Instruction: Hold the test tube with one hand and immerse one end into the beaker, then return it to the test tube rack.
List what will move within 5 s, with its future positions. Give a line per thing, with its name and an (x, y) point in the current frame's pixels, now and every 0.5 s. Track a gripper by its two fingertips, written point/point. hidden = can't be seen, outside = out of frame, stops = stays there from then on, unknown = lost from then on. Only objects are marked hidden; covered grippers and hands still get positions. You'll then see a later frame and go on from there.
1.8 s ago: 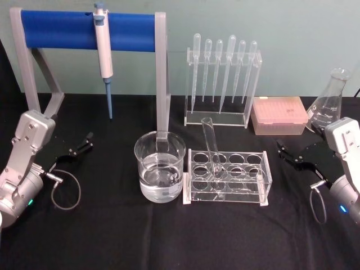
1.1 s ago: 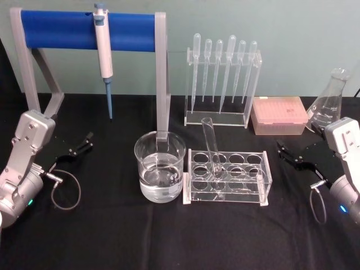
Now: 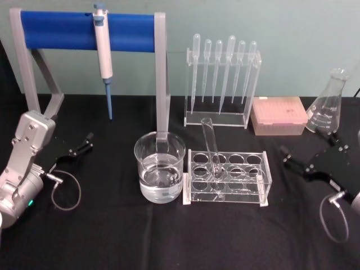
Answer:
clear glass test tube: (214, 159) (214, 159) (214, 159) (214, 159) (215, 154) (222, 138) (228, 124) stops
robot's right gripper: (282, 152)/(315, 132) (231, 175)/(256, 147) (205, 162)/(228, 134) (198, 155)/(214, 137) (204, 147)/(209, 141) (217, 121)/(223, 115) (222, 112)/(228, 106) stops

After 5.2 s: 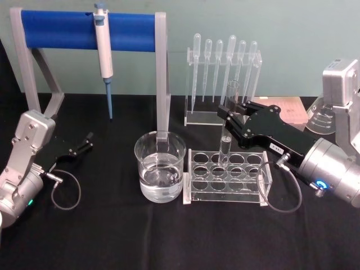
clear glass test tube: (228, 124) (228, 124) (228, 124) (228, 124) (228, 124) (227, 121) (224, 112) (187, 110) (160, 121) (160, 147) (160, 146)
robot's right gripper: (221, 112)/(228, 107) (221, 112)/(228, 107) (221, 112)/(228, 107) (221, 112)/(228, 107) (221, 112)/(228, 107) (221, 112)/(228, 107) (220, 105)/(227, 100) (172, 86)/(179, 80) (147, 116)/(154, 109) (152, 136)/(158, 130) (152, 135)/(158, 130)

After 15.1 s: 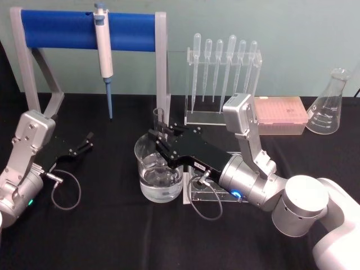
clear glass test tube: (160, 146) (160, 146) (160, 139) (175, 120) (201, 93) (221, 114) (222, 133) (220, 147) (217, 159) (214, 159) (214, 159)
robot's right gripper: (152, 135)/(158, 130) (152, 135)/(158, 130) (152, 135)/(158, 130) (152, 100)/(159, 93) (187, 70)/(195, 64) (216, 103)/(223, 97) (212, 122)/(219, 116) (211, 137)/(218, 132) (209, 149)/(215, 143) (219, 164)/(237, 147) (285, 144)/(319, 129)

